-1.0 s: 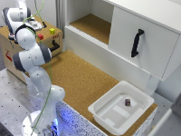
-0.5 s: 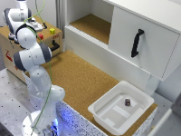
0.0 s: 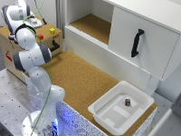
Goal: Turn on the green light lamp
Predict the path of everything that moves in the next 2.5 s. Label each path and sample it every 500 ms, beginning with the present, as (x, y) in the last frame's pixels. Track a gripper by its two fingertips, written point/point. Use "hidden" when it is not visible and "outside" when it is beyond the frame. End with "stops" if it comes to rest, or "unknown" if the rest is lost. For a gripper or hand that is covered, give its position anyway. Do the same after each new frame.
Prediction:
gripper: (26, 33)/(26, 33) (30, 30)/(28, 30) (43, 32)/(33, 33) (49, 36)/(39, 36) (50, 37)/(39, 36) (56, 38)/(46, 36)

